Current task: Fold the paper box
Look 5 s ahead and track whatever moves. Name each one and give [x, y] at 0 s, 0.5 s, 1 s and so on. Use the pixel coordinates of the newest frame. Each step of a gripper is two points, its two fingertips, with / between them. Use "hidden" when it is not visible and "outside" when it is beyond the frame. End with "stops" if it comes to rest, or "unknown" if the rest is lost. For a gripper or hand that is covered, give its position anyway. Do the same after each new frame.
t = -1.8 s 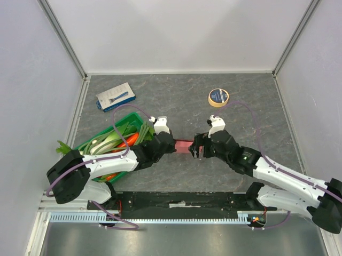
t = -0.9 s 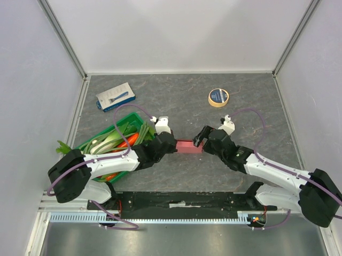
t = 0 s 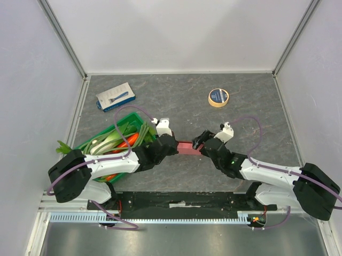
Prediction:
robot's left gripper: [177, 143]/[177, 143] [171, 149]/[177, 149] [165, 157]/[175, 159] [172, 138]/[178, 139] [188, 136]/[190, 137] [189, 141]/[190, 141] [191, 143]/[191, 143] [192, 143]/[192, 143] [189, 143]/[189, 143] [186, 139]/[186, 139] [179, 140]/[183, 141]
robot's right gripper: [194, 139]/[205, 144] [195, 139]/[206, 144] [195, 139]/[208, 144] [201, 133]/[216, 136] [192, 151]/[202, 154] [189, 151]/[195, 154] [190, 151]/[194, 154] [190, 150]/[192, 152] [189, 149]/[191, 151] [187, 146]/[189, 149] [189, 145]/[191, 148]

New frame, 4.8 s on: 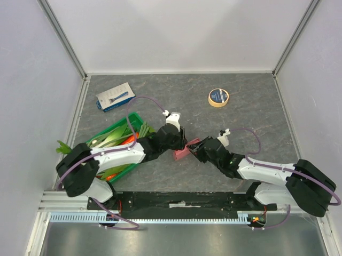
pink paper box: [186, 149] [187, 148] [187, 147] [187, 147] [187, 147] [187, 147] [187, 146] [187, 145] [190, 144] [192, 143] [193, 143]
robot's left gripper: [181, 140]/[187, 141] [166, 153]/[173, 155] [169, 151]/[175, 153] [172, 152]/[175, 152] [172, 151]/[175, 151] [170, 148]/[175, 148] [172, 147]/[173, 147] [174, 148]/[174, 148] [176, 146]/[176, 146] [179, 141]/[179, 141] [180, 141]/[181, 141]
robot's right gripper: [189, 146]/[190, 149] [188, 144]/[192, 148] [190, 140]/[204, 137] [198, 134]/[201, 132] [197, 136]/[200, 134] [197, 137]/[201, 134] [197, 135]/[200, 133] [197, 134]/[197, 134] [200, 133]/[200, 133] [205, 137]/[205, 137] [206, 137]/[206, 137]

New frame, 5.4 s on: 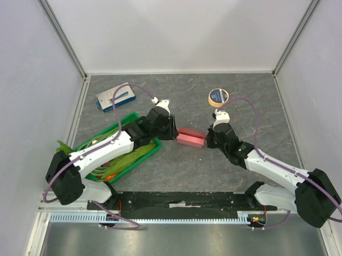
robot's left gripper: [172, 134]/[178, 134] [175, 128]/[179, 130] [179, 126]/[182, 128] [177, 126]/[179, 128] [174, 131]/[177, 132] [174, 132]/[177, 134] [175, 132]/[176, 132] [175, 132]/[175, 132] [175, 134]/[175, 134] [176, 136]/[176, 136] [176, 137]/[176, 137]
robot's right gripper: [206, 137]/[206, 137] [206, 137]/[206, 137] [205, 137]/[205, 137] [204, 137]/[204, 137] [204, 137]/[204, 137] [203, 137]/[203, 137] [203, 137]/[203, 137] [201, 136]/[202, 136] [198, 135]/[210, 134] [196, 144]/[206, 147] [194, 139]/[199, 143]

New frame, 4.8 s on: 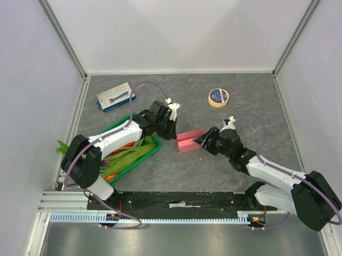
robot's right gripper: [194, 140]/[200, 144] [196, 143]/[198, 145] [194, 140]/[195, 142] [194, 139]/[195, 141] [194, 138]/[195, 140] stops

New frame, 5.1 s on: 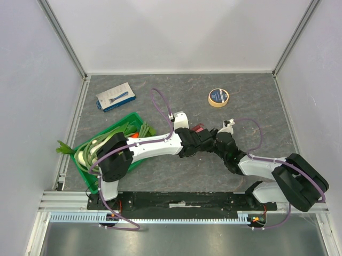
pink paper box: [191, 137] [191, 137] [191, 137] [191, 137] [191, 137] [190, 140] [189, 147] [184, 156] [182, 158] [180, 157] [182, 155]
robot's left gripper: [180, 139]/[180, 139] [181, 144]/[191, 141] [173, 144]/[184, 144] [184, 134]/[193, 138] [186, 137]/[192, 142] [187, 140]/[190, 142] [183, 145]/[184, 148] [179, 153]/[180, 157] [177, 156]/[177, 159] [176, 154]/[176, 158] [179, 152]/[179, 156]
robot's right gripper: [194, 138]/[194, 139] [194, 139]/[194, 139] [194, 139]/[194, 139] [194, 139]/[194, 139] [193, 139]/[194, 140] [200, 127]/[212, 125] [196, 142]/[203, 127] [187, 160]/[186, 148] [187, 158]/[187, 150] [183, 157]/[183, 148] [183, 158]/[183, 153]

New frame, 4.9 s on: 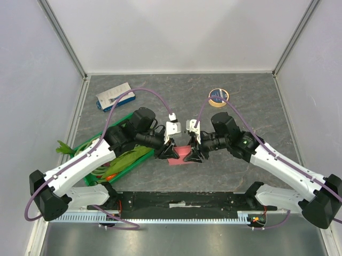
pink paper box: [181, 155] [183, 153] [185, 150] [187, 148] [187, 149] [186, 151] [186, 151] [186, 151] [187, 152] [186, 151] [185, 148]
robot's left gripper: [179, 153]/[179, 157] [180, 145]/[181, 151] [183, 146]/[184, 150] [187, 144]/[188, 148] [188, 145]/[189, 149] [186, 149]/[187, 153] [186, 149]/[186, 153] [187, 148]/[188, 152] [187, 148]/[188, 153] [166, 129]/[172, 135] [168, 135]/[172, 138]
robot's right gripper: [183, 159]/[184, 153] [184, 154]/[185, 149] [189, 153]/[195, 135] [203, 148]/[205, 130] [195, 153]/[193, 137] [193, 150]/[192, 140] [192, 153]/[191, 140] [193, 155]/[192, 146] [192, 154]/[192, 149] [192, 153]/[192, 149] [190, 149]/[189, 145]

